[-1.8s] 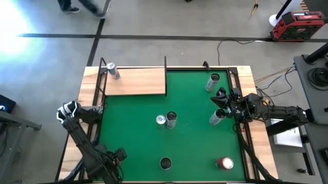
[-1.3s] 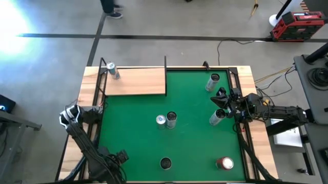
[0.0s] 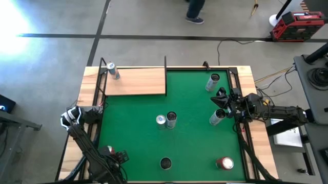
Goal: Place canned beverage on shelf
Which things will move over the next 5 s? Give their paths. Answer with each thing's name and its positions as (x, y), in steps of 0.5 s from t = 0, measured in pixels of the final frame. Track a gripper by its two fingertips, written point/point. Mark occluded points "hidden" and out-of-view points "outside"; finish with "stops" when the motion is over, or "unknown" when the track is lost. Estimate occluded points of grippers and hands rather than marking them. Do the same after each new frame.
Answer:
red soda can: (110, 154) (111, 145) (115, 141) (120, 145) (122, 146) (122, 146) hidden hidden hidden hidden hidden
robot's left gripper: (104, 165)/(117, 159) (102, 163)/(117, 155) (105, 152)/(118, 143) (110, 143)/(123, 136) (114, 145)/(126, 139) (117, 142)/(125, 138) (107, 128)/(117, 123) (109, 125)/(118, 120) (109, 129)/(118, 124) stops

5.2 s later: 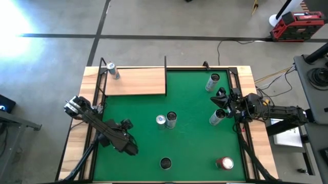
red soda can: hidden hidden hidden hidden hidden (117, 132) hidden (121, 126) (128, 109) (128, 94) (127, 83)
robot's left gripper: (110, 131)/(121, 124) (111, 136)/(124, 129) (107, 135)/(120, 128) (108, 133)/(121, 125) (107, 133)/(119, 125) (110, 136)/(122, 128) (112, 133)/(121, 128) (116, 125)/(126, 121) (124, 109)/(133, 107) (125, 93)/(135, 92) (122, 81)/(131, 80)

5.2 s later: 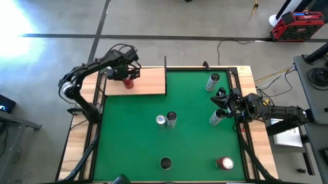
red soda can: (127, 81) (128, 79) (129, 78) (129, 78) (129, 78) (129, 78) (129, 78) (130, 78) (130, 78) (130, 76) (128, 73)
robot's left gripper: (123, 80)/(132, 80) (126, 77)/(135, 76) (123, 77)/(135, 76) (123, 78)/(135, 77) (123, 78)/(136, 76) (122, 79)/(135, 76) (121, 77)/(134, 74) (123, 76)/(135, 73) (124, 76)/(134, 74) (124, 73)/(134, 71) (123, 71)/(132, 69)

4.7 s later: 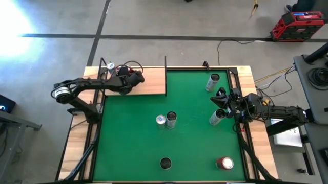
robot's left gripper: (123, 72)/(132, 70) (123, 70)/(132, 68) (122, 70)/(132, 68) (123, 71)/(134, 69) (123, 80)/(134, 77) (129, 94)/(140, 93) (138, 104)/(151, 104) (149, 107)/(162, 109) (161, 107)/(172, 114) (165, 110)/(172, 122) (170, 113)/(175, 126)

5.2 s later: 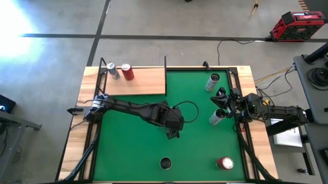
silver can with black top: hidden hidden hidden hidden hidden hidden hidden hidden hidden (160, 102) (152, 93)
robot's left gripper: (170, 114)/(175, 126) (171, 112)/(175, 124) (171, 111)/(175, 123) (171, 112)/(176, 124) (171, 109)/(176, 121) (169, 109)/(174, 121) (168, 111)/(173, 123) (171, 113)/(174, 121) (167, 105)/(171, 112) (155, 93)/(162, 98) (144, 87)/(151, 91)

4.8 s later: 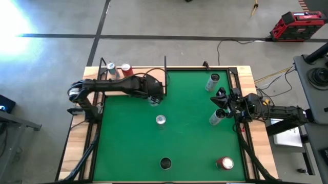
silver can with black top: (154, 98) (148, 86) (144, 76) (143, 72) stops
robot's left gripper: (147, 90)/(154, 93) (140, 80)/(147, 83) (136, 70)/(144, 72) (135, 67)/(143, 68) (135, 64)/(142, 66) (135, 64)/(143, 66) (136, 65)/(143, 67) (134, 64)/(144, 66) (135, 63)/(145, 67) (136, 61)/(145, 68) (138, 59)/(145, 68)

